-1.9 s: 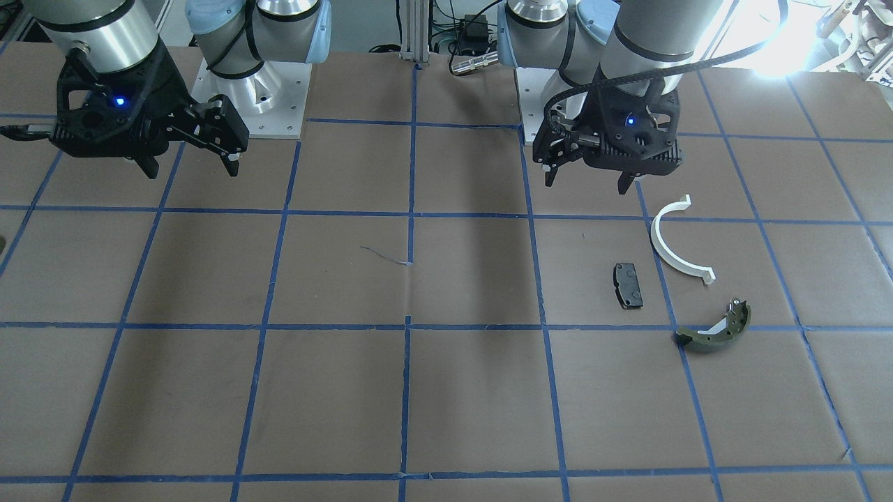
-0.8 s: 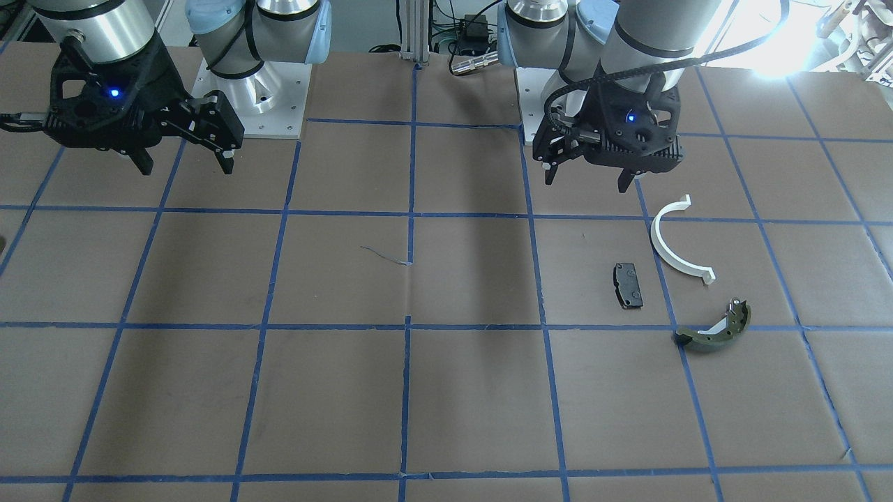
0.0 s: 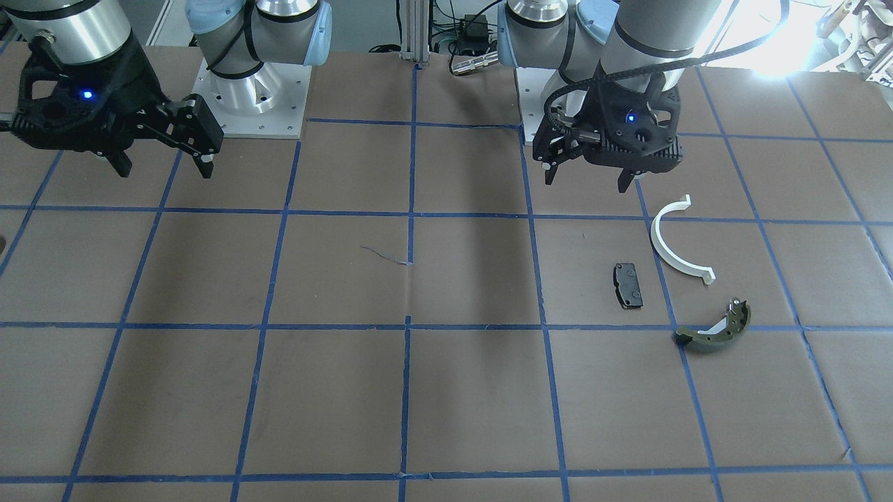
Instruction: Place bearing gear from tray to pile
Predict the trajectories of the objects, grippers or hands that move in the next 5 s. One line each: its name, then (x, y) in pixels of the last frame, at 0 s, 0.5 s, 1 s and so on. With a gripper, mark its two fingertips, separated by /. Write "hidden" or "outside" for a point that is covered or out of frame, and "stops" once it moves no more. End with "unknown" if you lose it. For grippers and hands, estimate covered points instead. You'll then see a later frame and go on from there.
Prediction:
robot's right gripper: (205, 174)/(130, 173) (119, 191)/(42, 185) (48, 210)/outside outside outside outside outside outside outside outside outside

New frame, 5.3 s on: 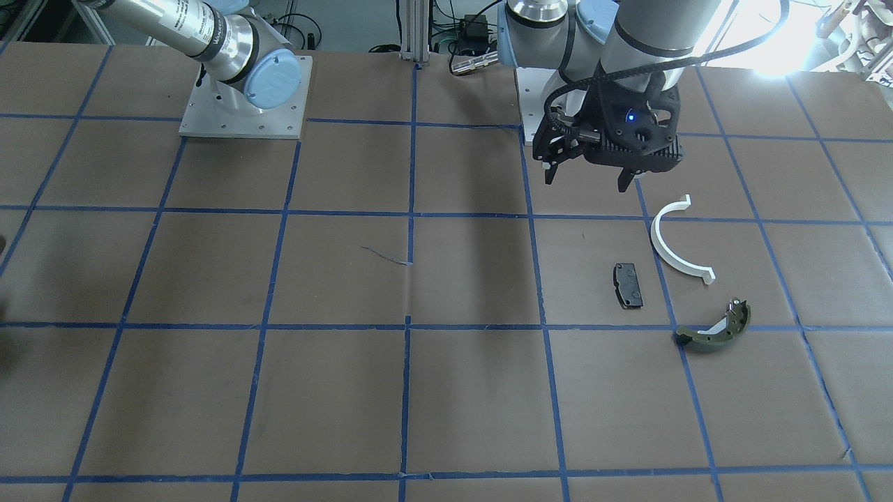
robot's left gripper: (617, 188)/(550, 181) (617, 188)/(550, 181) (617, 187)/(550, 181) (617, 187)/(550, 181) (617, 187)/(550, 181) (617, 187)/(550, 181) (617, 187)/(550, 181) (618, 187)/(551, 181) (619, 188)/(553, 181) (609, 200)/(544, 194) (563, 243)/(506, 238)
robot's right gripper: outside outside (0, 298)/outside (104, 300)/(88, 302) (224, 300)/(208, 301) (331, 282)/(317, 282) (407, 276)/(395, 275) (440, 280)/(427, 279) (451, 283)/(405, 279) (391, 287)/(338, 286) (278, 290)/(220, 292)

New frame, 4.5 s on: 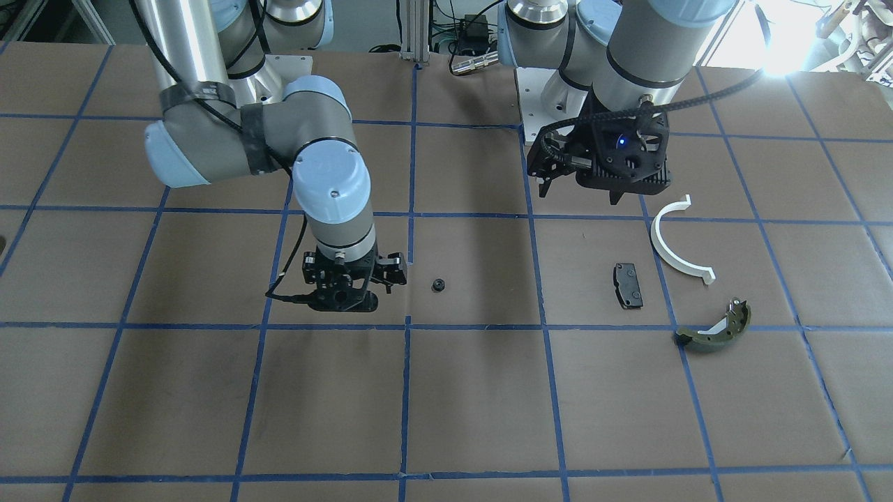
robot's left gripper: (608, 201)/(544, 195) (560, 245)/(504, 241) (494, 276)/(444, 274) (471, 283)/(423, 281) (468, 289)/(422, 285) (462, 291)/(426, 289) (450, 292)/(438, 292) (482, 304)/(470, 302) (574, 306)/(561, 304) (653, 298)/(640, 296) (679, 291)/(667, 288)
robot's right gripper: (387, 287)/(334, 286) (273, 291)/(214, 292) (144, 285)/(80, 291) (46, 269)/outside outside outside outside outside outside outside outside

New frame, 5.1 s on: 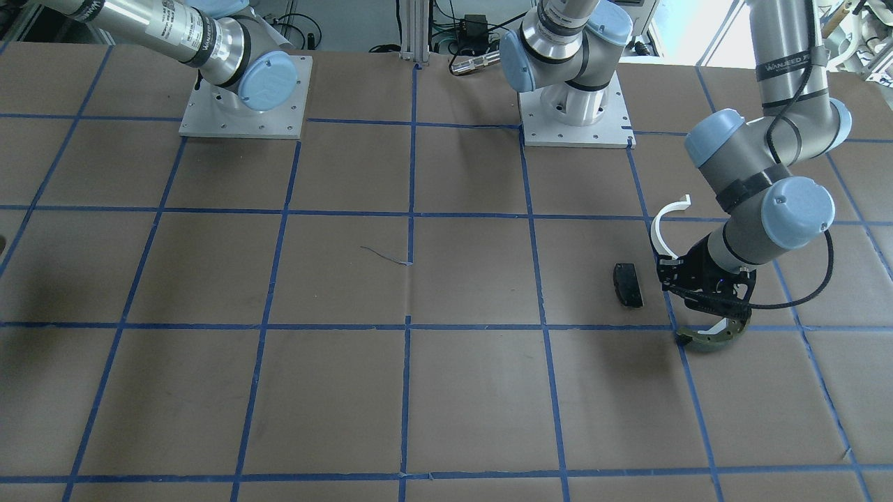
robot's left gripper: (679, 290)/(667, 287) (694, 289)/(657, 282) (684, 283)/(633, 277) (621, 259)/(563, 262) (602, 219)/(536, 218) (622, 192)/(553, 187) (629, 177)/(562, 173) stops
robot's right gripper: outside outside outside outside outside (1, 318)/outside (144, 320)/(129, 319) (266, 307)/(251, 306) (381, 280)/(367, 280) (460, 274)/(447, 275) (468, 276)/(455, 277)

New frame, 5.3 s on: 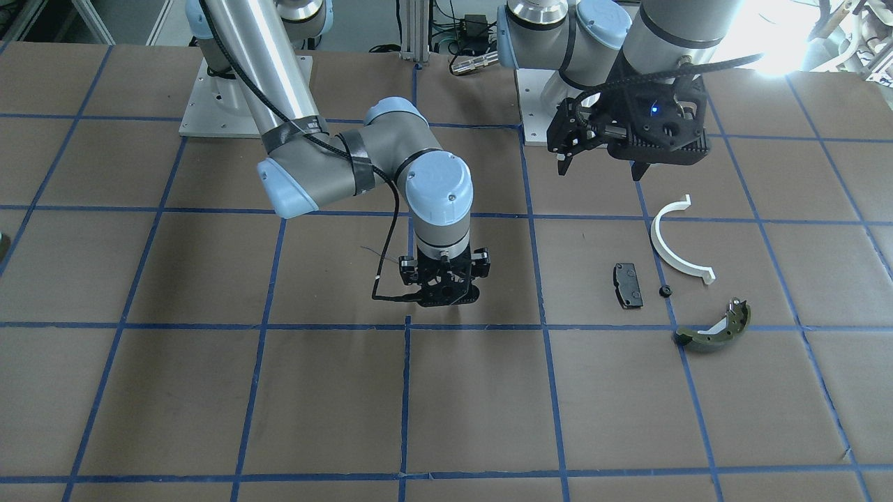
robot's left gripper: (630, 176)/(563, 172) (610, 199)/(547, 195) (538, 247)/(483, 245) (503, 269)/(454, 267) (493, 276)/(446, 274) (490, 281)/(444, 278) (480, 287)/(450, 284) (471, 288)/(459, 287) (487, 290)/(474, 288) (557, 281)/(544, 278) (630, 277)/(617, 276)
robot's right gripper: (465, 281)/(425, 285) (363, 283)/(305, 290) (260, 233)/(194, 240) (247, 166)/(175, 172) (264, 157)/(193, 164) (264, 157)/(193, 164) (262, 162)/(190, 169) (259, 170)/(185, 177) stops

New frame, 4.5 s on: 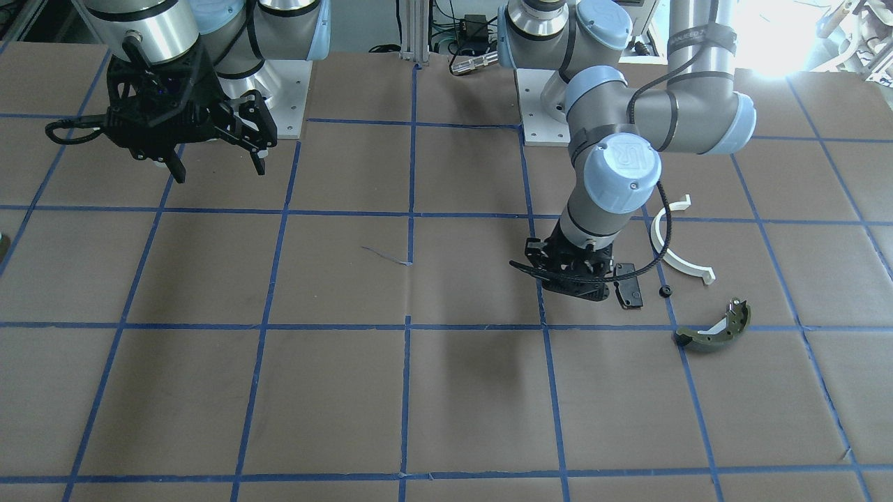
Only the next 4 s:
robot's left gripper: (560, 280)/(547, 278) (632, 277)/(619, 275) (656, 272)/(643, 271) (665, 272)/(653, 272) (685, 273)/(646, 271) (684, 271)/(633, 269) (657, 259)/(597, 257) (630, 225)/(562, 217) (635, 191)/(566, 183)

